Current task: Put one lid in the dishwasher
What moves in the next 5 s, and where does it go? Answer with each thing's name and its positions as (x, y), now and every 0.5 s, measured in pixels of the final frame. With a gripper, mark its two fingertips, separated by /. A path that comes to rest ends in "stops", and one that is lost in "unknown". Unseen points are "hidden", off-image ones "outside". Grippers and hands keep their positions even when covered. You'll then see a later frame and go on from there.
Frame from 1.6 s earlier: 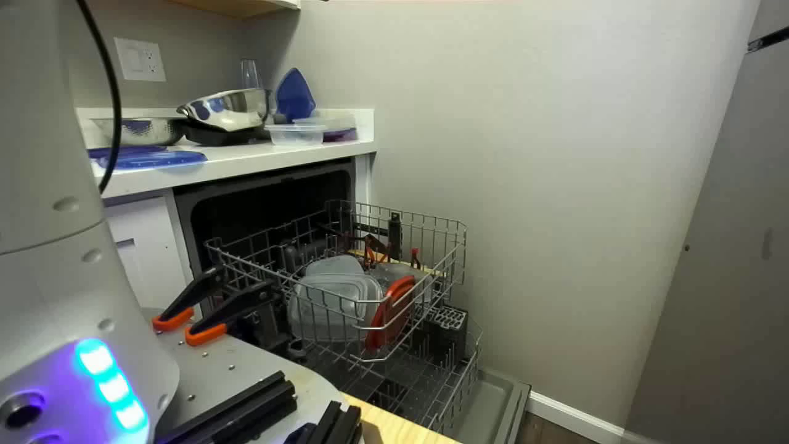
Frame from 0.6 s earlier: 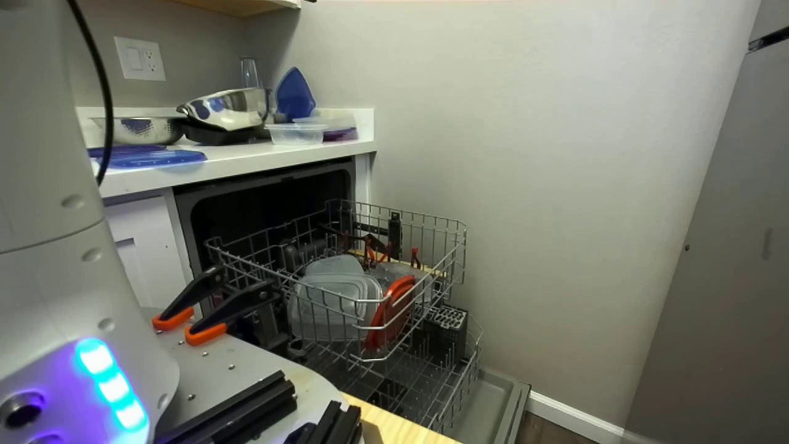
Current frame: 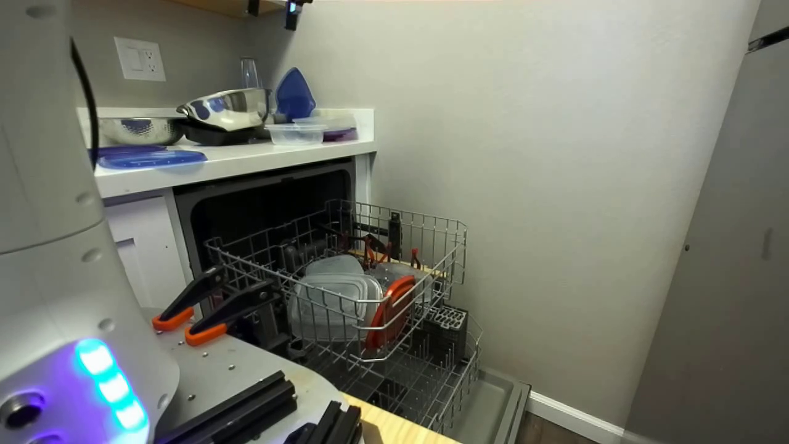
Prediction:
gripper: (286, 31)/(253, 18) (245, 53)/(212, 27) (244, 56)/(211, 28) (240, 66)/(208, 37) (226, 111)/(200, 77) (206, 130)/(183, 95) (193, 146)/(172, 110) (196, 156)/(174, 120) (202, 161)/(181, 126) (205, 162)/(183, 127) (211, 170)/(189, 137)

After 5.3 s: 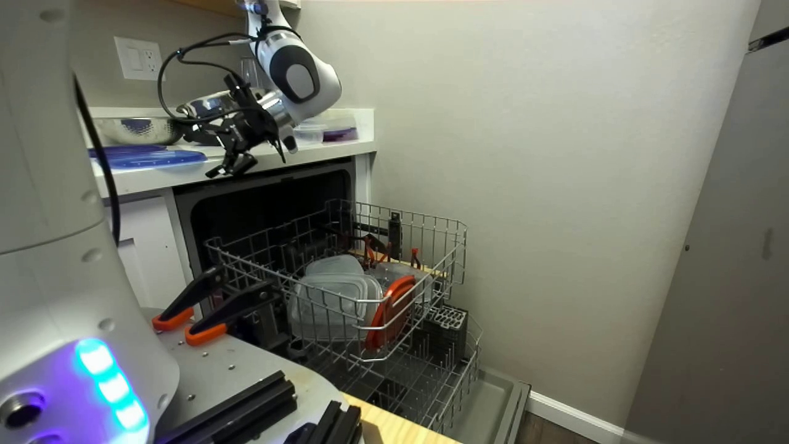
translucent blue plastic lid: (152, 159) (152, 159) (152, 159) (158, 156) (178, 141) (189, 132) (213, 127) (227, 121) (233, 136) (239, 163) (266, 195)
gripper: (206, 176)/(185, 144) (201, 182)/(182, 149) (199, 182)/(183, 157) (197, 171)/(191, 161) (211, 147)/(210, 145) (219, 141)/(217, 139) (242, 126)/(241, 124) (250, 111)/(249, 109) (246, 96)/(245, 96) (251, 134)/(250, 134) (275, 171)/(273, 172)

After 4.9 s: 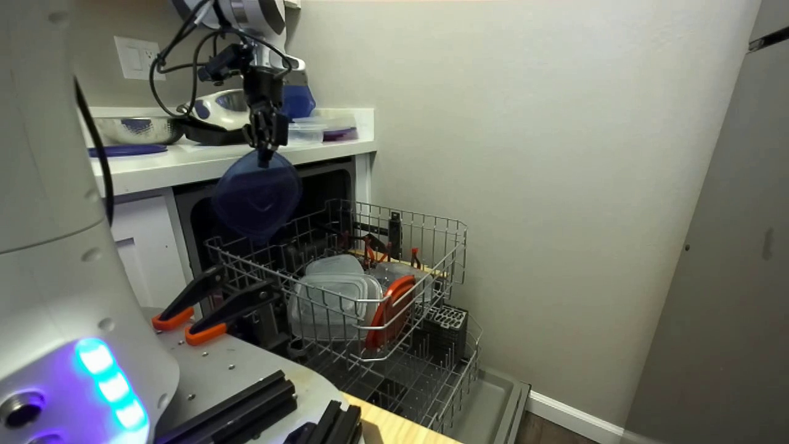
translucent blue plastic lid: (256, 196) (293, 194) (329, 191) (345, 190) (345, 190) (359, 192) (378, 196) (392, 200) (403, 195) (404, 197) (414, 209)
gripper: (266, 167)/(265, 168) (305, 165)/(304, 166) (333, 161)/(332, 162) (342, 165)/(341, 166) (342, 165)/(341, 166) (350, 163)/(349, 164) (380, 173)/(378, 174) (399, 175)/(397, 175) (408, 171)/(406, 172) (407, 171)/(406, 172) (420, 181)/(418, 181)

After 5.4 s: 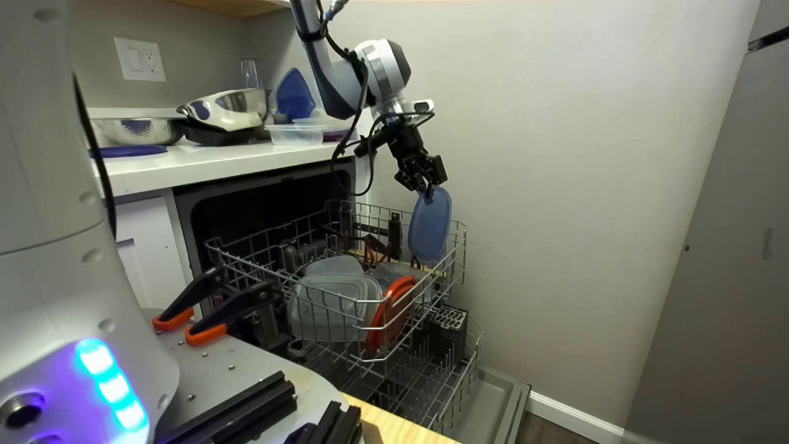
translucent blue plastic lid: (429, 226) (434, 246) (436, 245) (438, 232) (441, 217) (444, 222) (447, 227) (448, 218) (440, 221) (438, 230) (437, 241)
gripper: (433, 203)/(431, 203) (437, 226)/(435, 227) (437, 228)/(436, 228) (441, 202)/(440, 203) (444, 199)/(442, 199) (441, 220)/(439, 221) (444, 222)/(442, 223) (453, 197)/(451, 197) (441, 205)/(440, 205) (440, 213)/(439, 213) (440, 224)/(439, 225)

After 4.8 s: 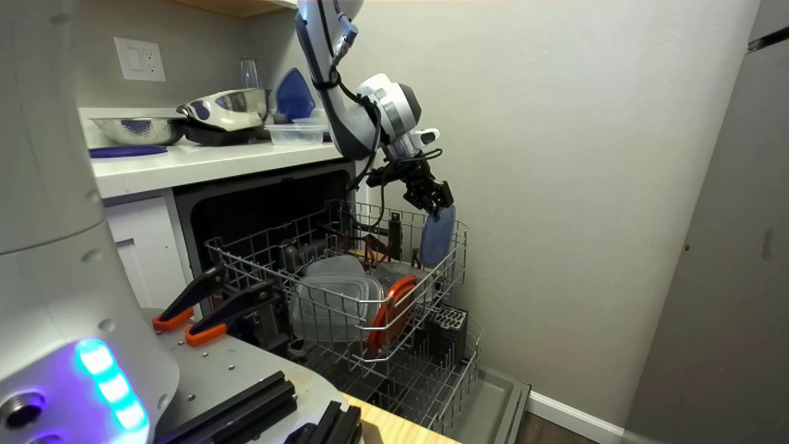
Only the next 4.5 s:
translucent blue plastic lid: (438, 237) (436, 248) (432, 260) (432, 267) stops
gripper: (440, 220)/(439, 221) (439, 230)/(438, 230) (435, 243)/(433, 243) (432, 247)/(431, 248) (440, 252)/(439, 252) (444, 256)/(443, 256) (454, 252)/(442, 253) (470, 240)/(445, 244) (461, 230)/(432, 232) (462, 229)/(431, 229)

